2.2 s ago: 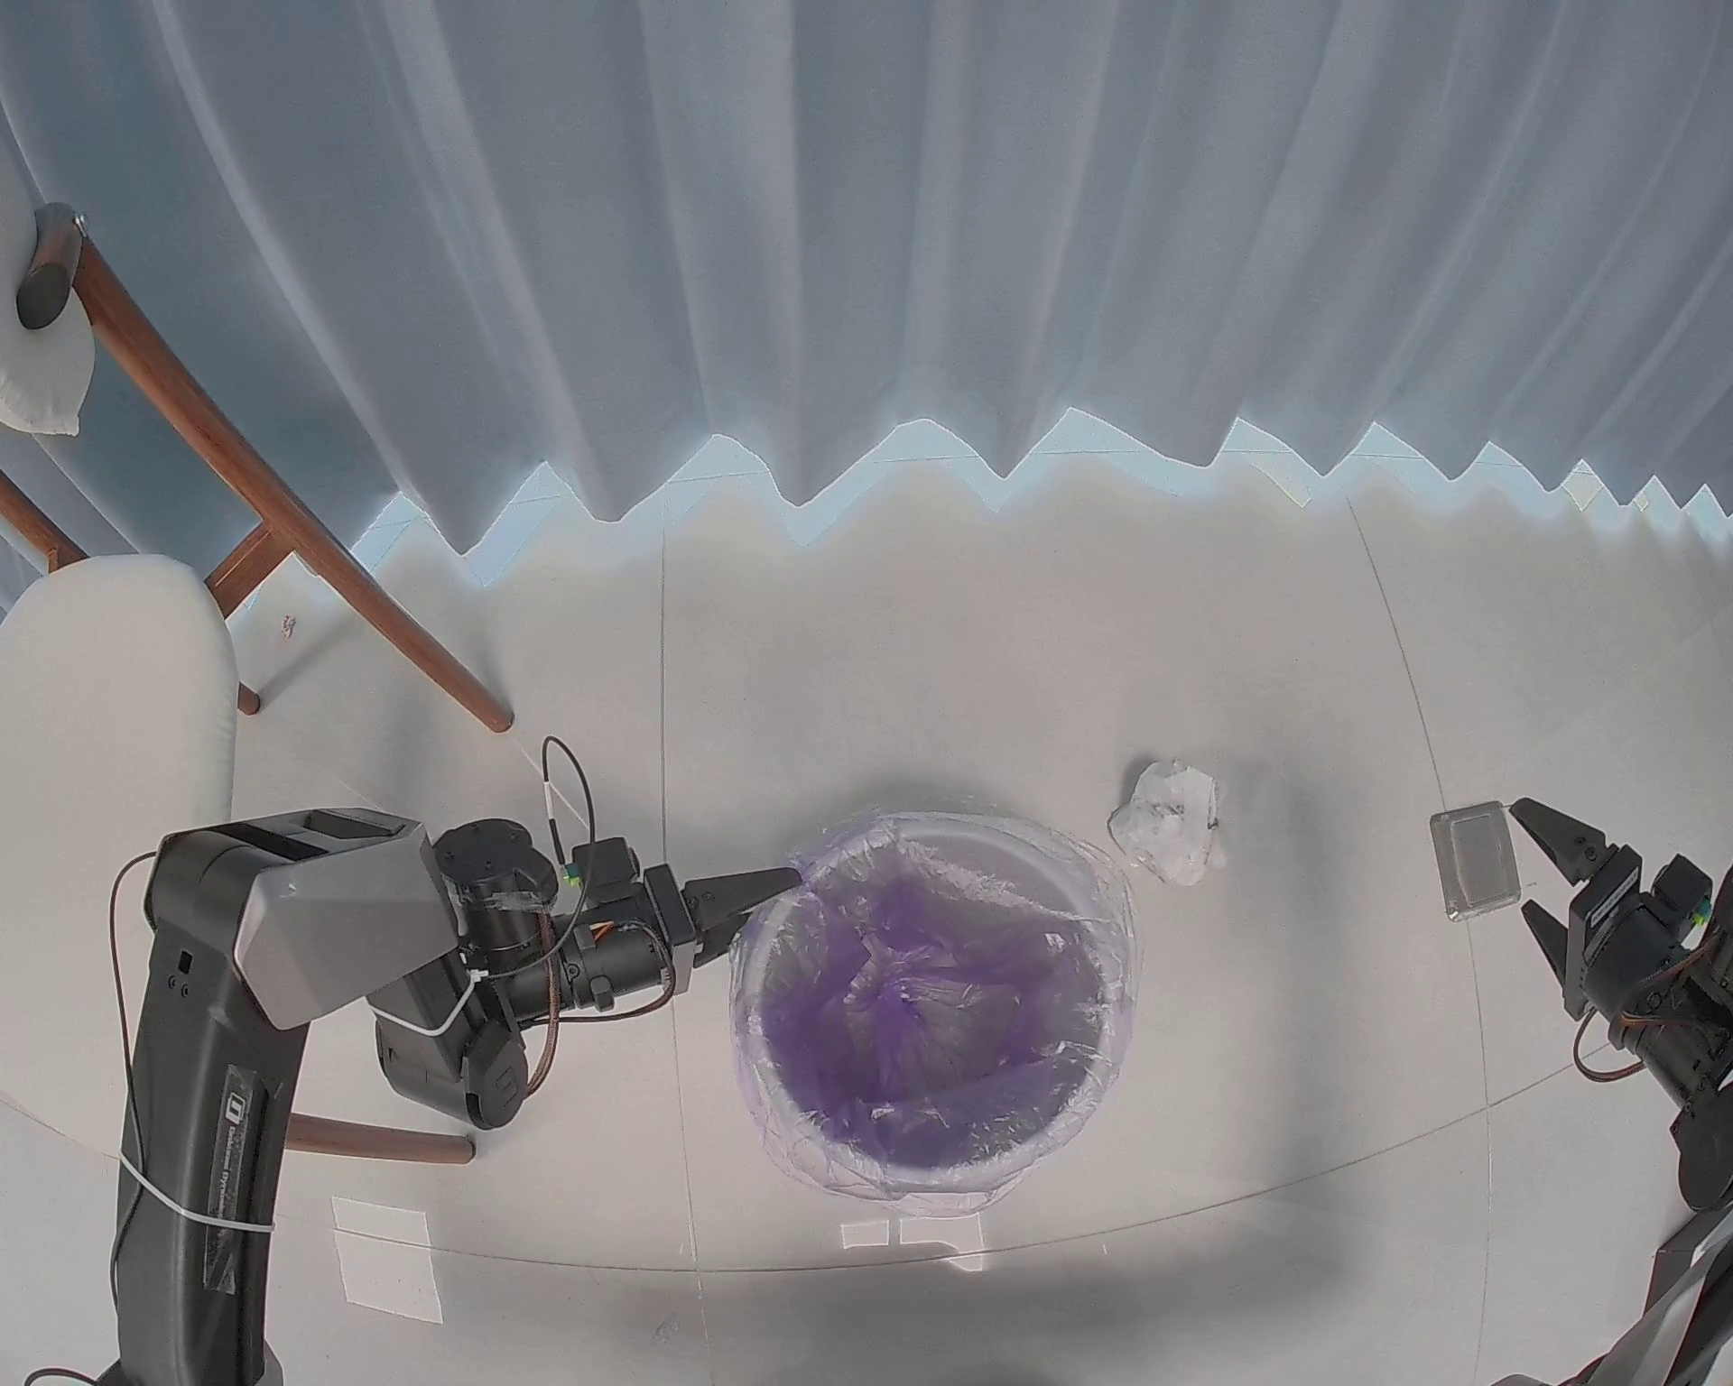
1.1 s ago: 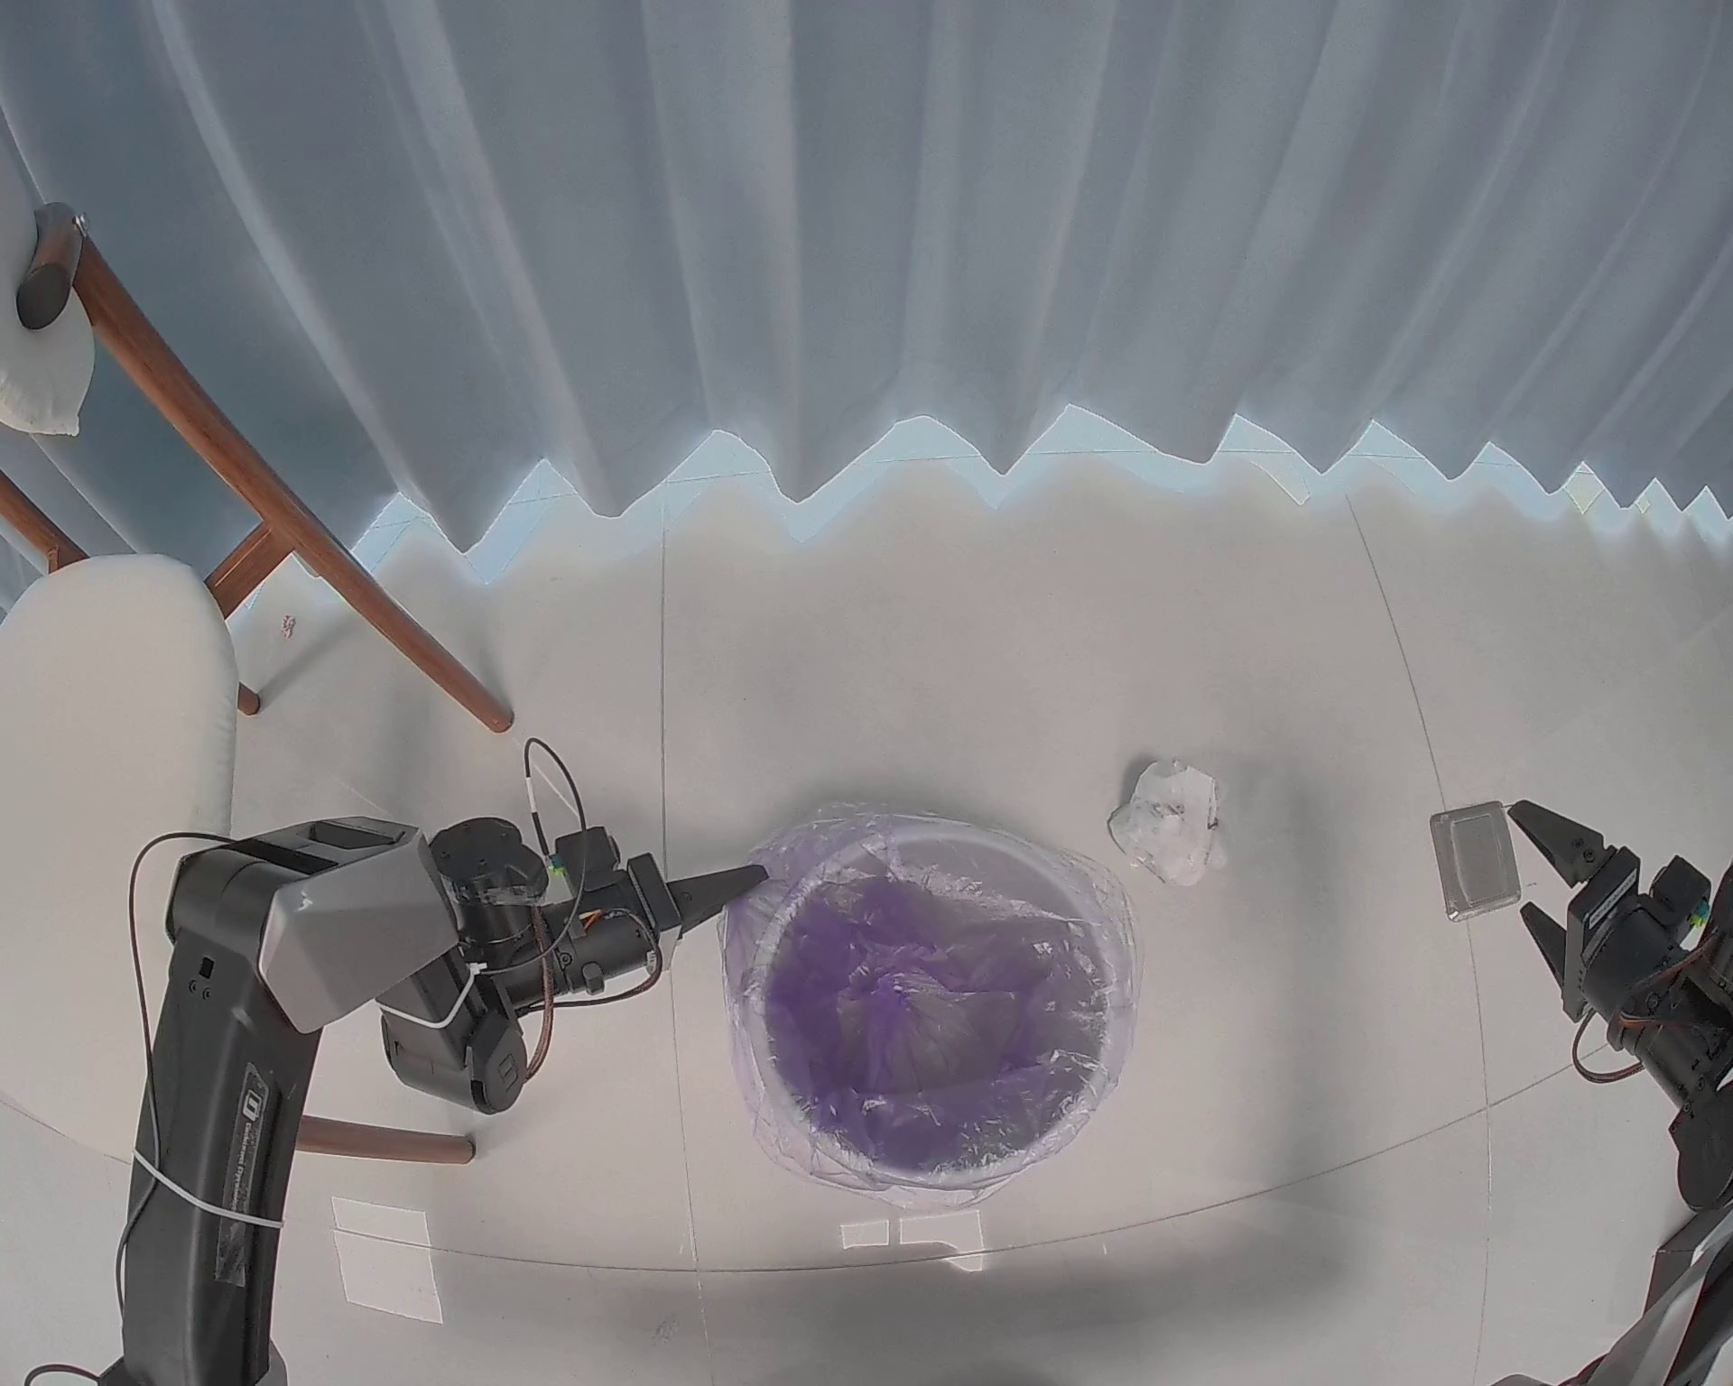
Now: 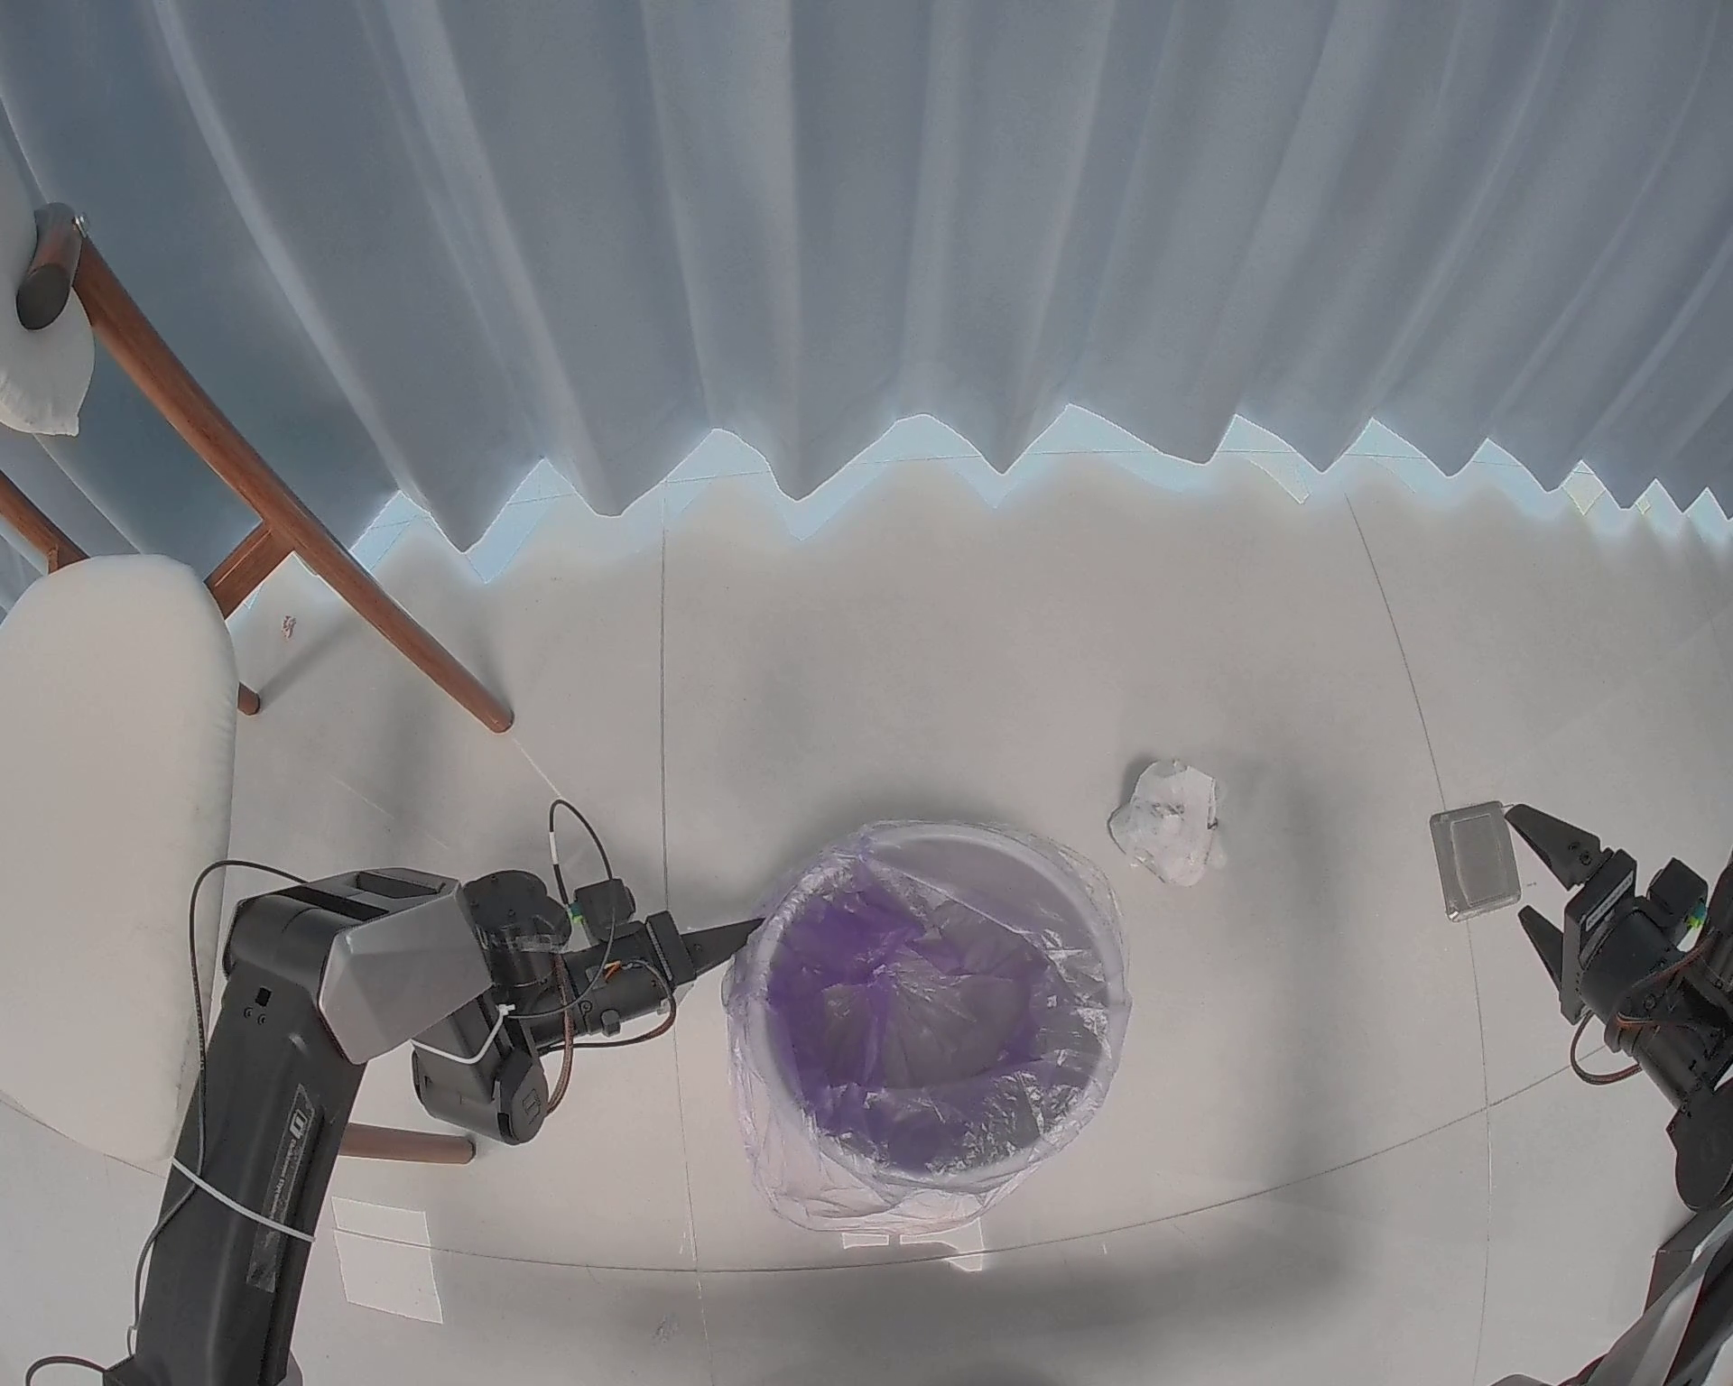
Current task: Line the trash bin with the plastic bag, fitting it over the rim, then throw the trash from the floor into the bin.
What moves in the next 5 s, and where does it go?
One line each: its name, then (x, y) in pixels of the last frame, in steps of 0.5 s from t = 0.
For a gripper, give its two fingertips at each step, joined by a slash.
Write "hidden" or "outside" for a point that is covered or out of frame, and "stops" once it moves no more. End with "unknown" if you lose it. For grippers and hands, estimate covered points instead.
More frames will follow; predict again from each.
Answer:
round white trash bin: (934, 1004) (937, 1004) (937, 1004) (937, 1004) (937, 1004) (937, 1004) (937, 1004) (903, 1005) (819, 1007) (804, 1007) (737, 1007)
purple plastic bag: (926, 1021) (929, 1021) (929, 1021) (929, 1021) (929, 1021) (929, 1021) (929, 1021) (895, 1022) (811, 1023) (796, 1023) (731, 1023)
crumpled white paper: (1170, 820) (1170, 820) (1170, 820) (1170, 820) (1170, 820) (1170, 820) (1170, 820) (1170, 820) (1170, 820) (1170, 820) (1122, 825)
robot's left gripper: (765, 926)/(766, 925) (755, 956)/(780, 924) (704, 898)/(726, 839) (611, 729)/(624, 654) (396, 534)/(422, 519) (370, 495)/(428, 514) (354, 428)/(388, 465) (342, 419)/(366, 459) (337, 397)/(357, 422) (275, 360)/(232, 294) (232, 353)/(183, 285)
robot's right gripper: (1515, 823)/(1526, 921) (1513, 829)/(1531, 924) (1537, 785)/(1532, 895) (1532, 775)/(1520, 888) (1439, 829)/(1453, 929) (1339, 949)/(1424, 984) (1212, 978)/(1310, 974) (1083, 990)/(1185, 987) (975, 964)/(1082, 961) (1108, 848)/(1208, 866) (1154, 804)/(1250, 829)

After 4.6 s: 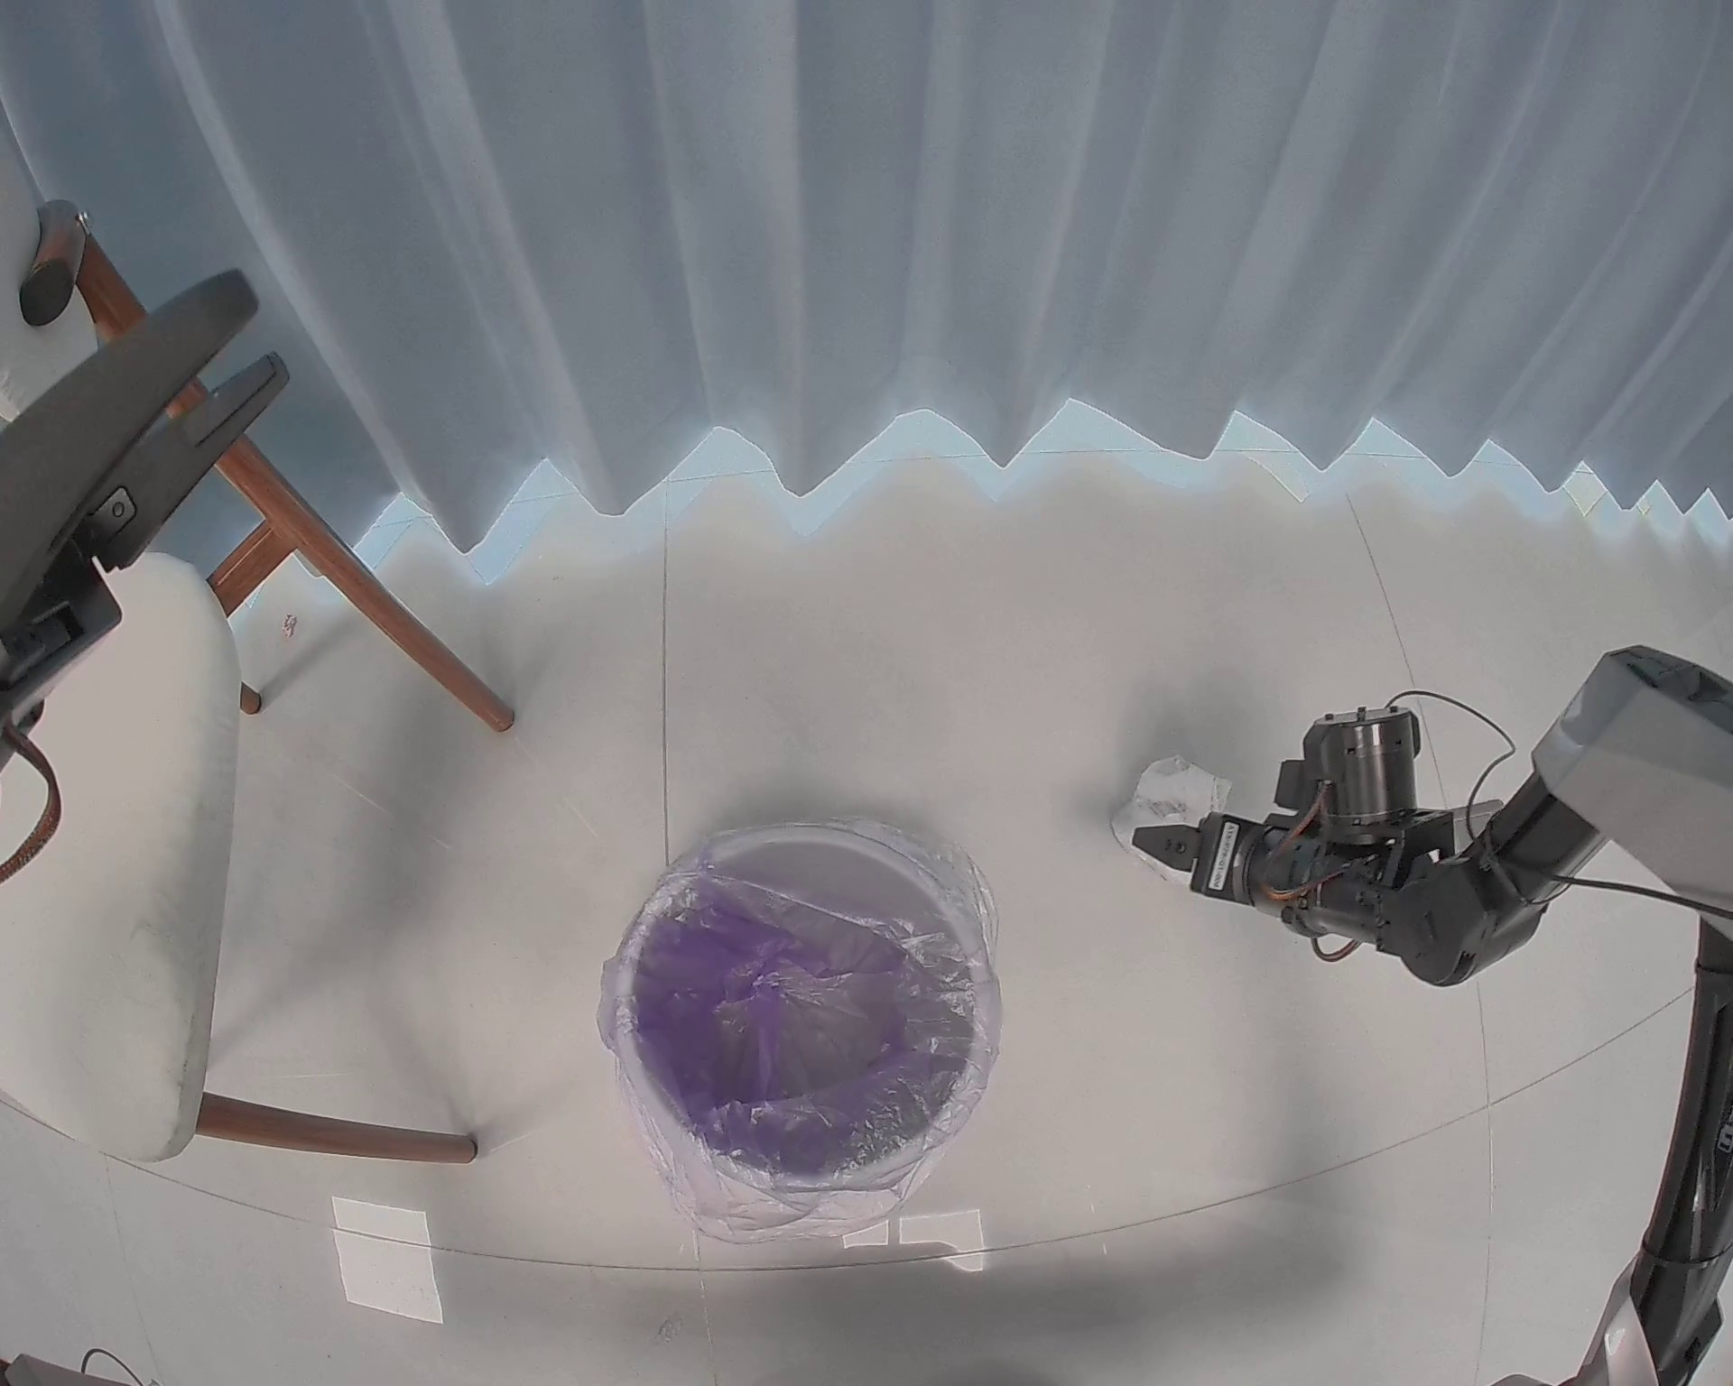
round white trash bin: (804, 1007) (720, 1007) (675, 1021) (647, 1029) stops
purple plastic bag: (796, 1023) (715, 1023) (669, 1033) (642, 1039) stops
crumpled white paper: (1170, 820) (1110, 826) (1075, 836) (1053, 842) (1040, 858) (1034, 863) (1034, 863) (1026, 863) (1002, 866) (1043, 869) (1080, 774)
robot's left gripper: (264, 361)/(216, 294) (224, 352)/(177, 283) (204, 380)/(159, 317) (210, 388)/(165, 329) (217, 390)/(173, 332) (219, 391)/(177, 334) (231, 401)/(187, 348) (240, 410)/(194, 360) (241, 409)/(195, 360) (239, 404)/(191, 354) (255, 429)/(196, 384)
robot's right gripper: (1146, 842)/(1244, 865) (1144, 798)/(1240, 821) (1113, 780)/(1206, 794) (1088, 791)/(1179, 797) (1049, 806)/(1138, 803) (1027, 804)/(1116, 800) (1030, 819)/(1122, 810) (986, 867)/(1076, 851) (1038, 864)/(1044, 863) (1084, 861)/(1091, 861) (1143, 778)/(1150, 779)

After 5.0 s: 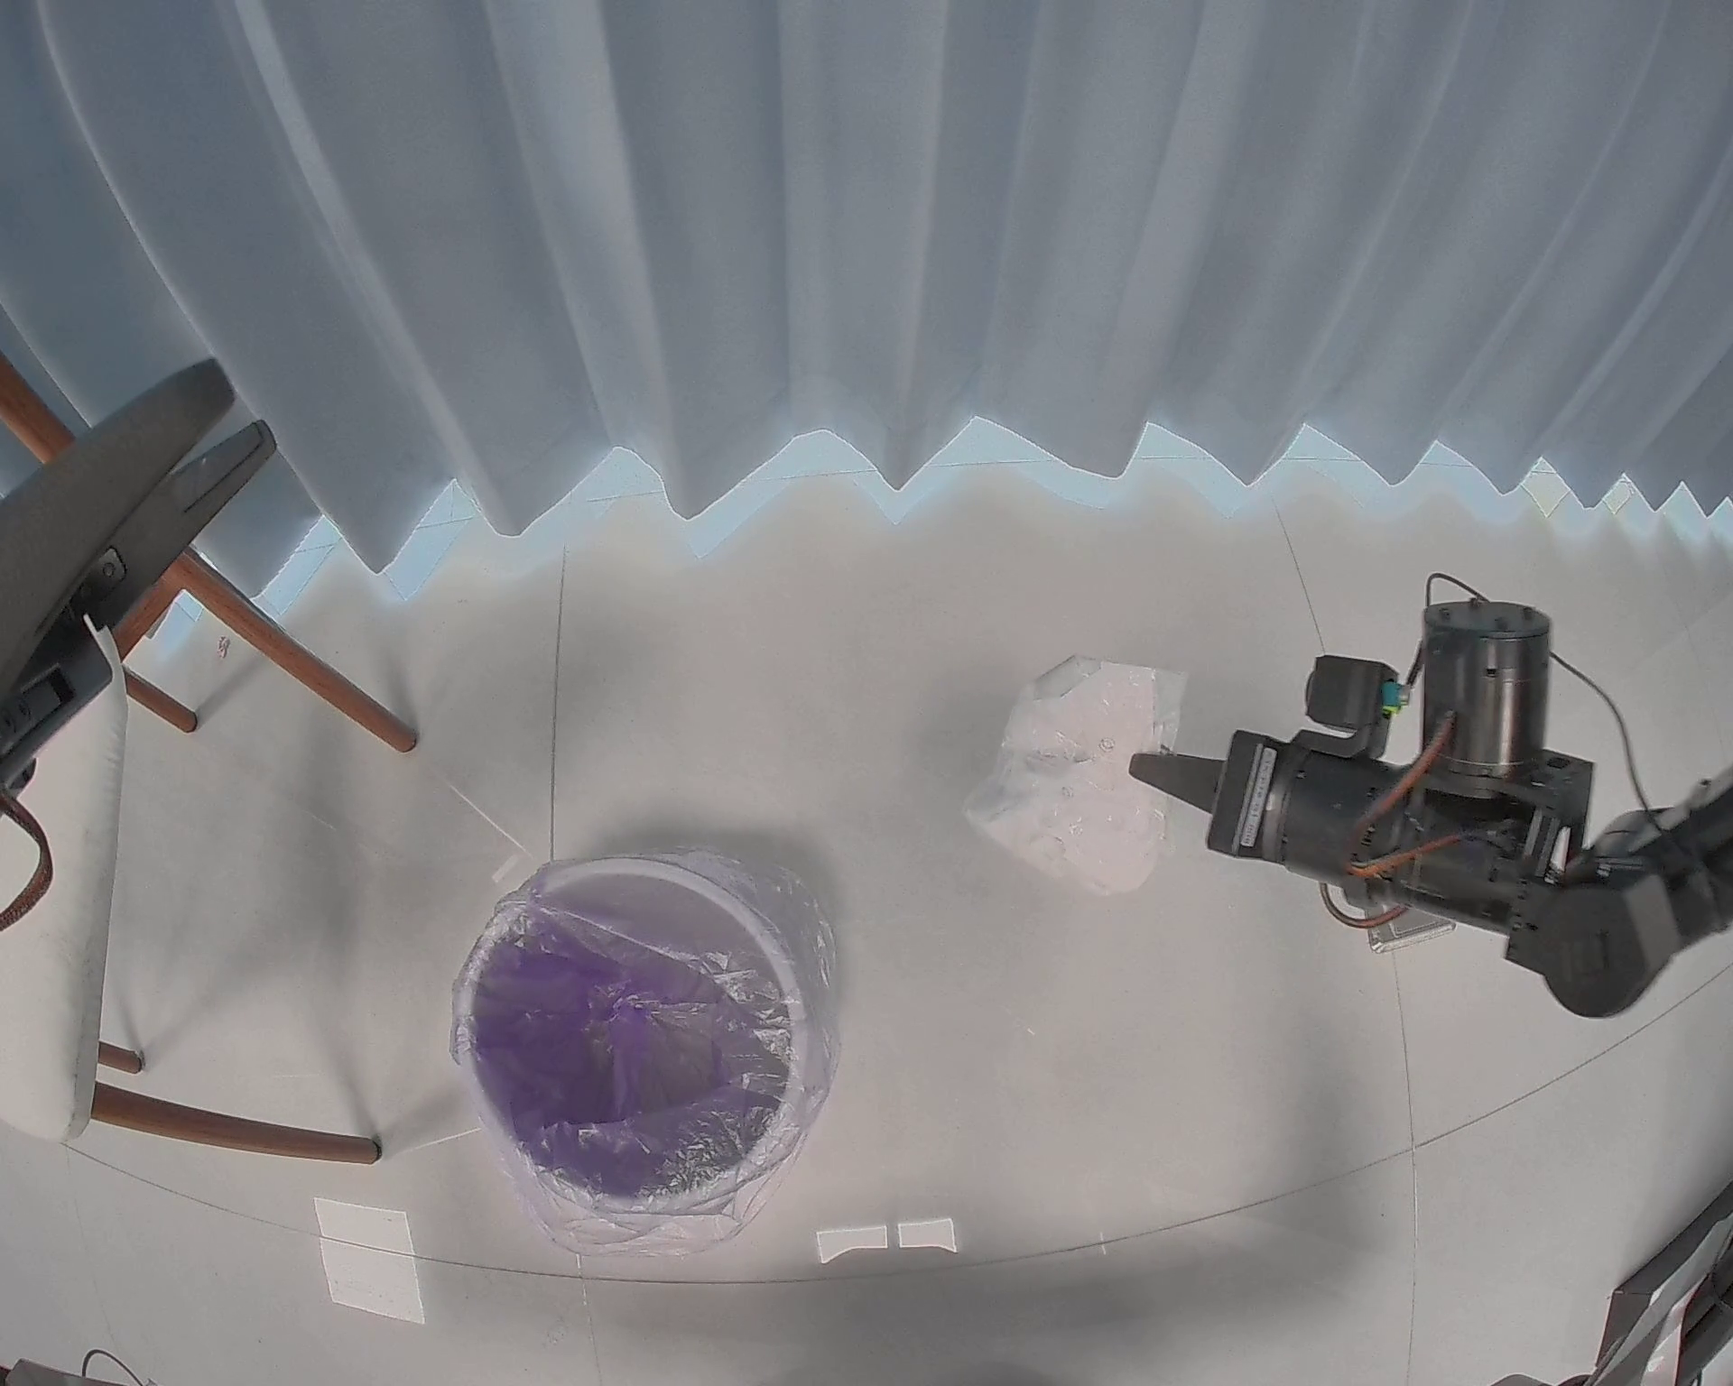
round white trash bin: (647, 1034) (700, 1041) (787, 1049) (880, 1066) (896, 1069) stops
purple plastic bag: (642, 1045) (694, 1053) (780, 1062) (874, 1081) (891, 1086) stops
crumpled white paper: (1080, 774) (1019, 849) (938, 951) (874, 1093) (868, 1127) (866, 1100) (869, 1087) (878, 1090) stops
robot's left gripper: (255, 429)/(196, 384) (255, 472)/(156, 441) (235, 461)/(105, 436) (258, 486)/(109, 483) (274, 508)/(124, 525) (304, 541)/(211, 624) (305, 543)/(220, 632) (274, 520)/(167, 606) (48, 526)/outside outside (90, 1138)/(214, 1263)
robot's right gripper: (1143, 778)/(1150, 779) (1114, 911)/(1120, 912) (1020, 947)/(1026, 946) (933, 1089)/(939, 1087) (928, 1133)/(935, 1131) (922, 1099)/(933, 1097) (888, 1088)/(989, 1061) (1053, 943)/(1144, 914) (1367, 938)/(1431, 899) (1637, 949)/(1672, 921) (1618, 1142)/(1690, 1076)

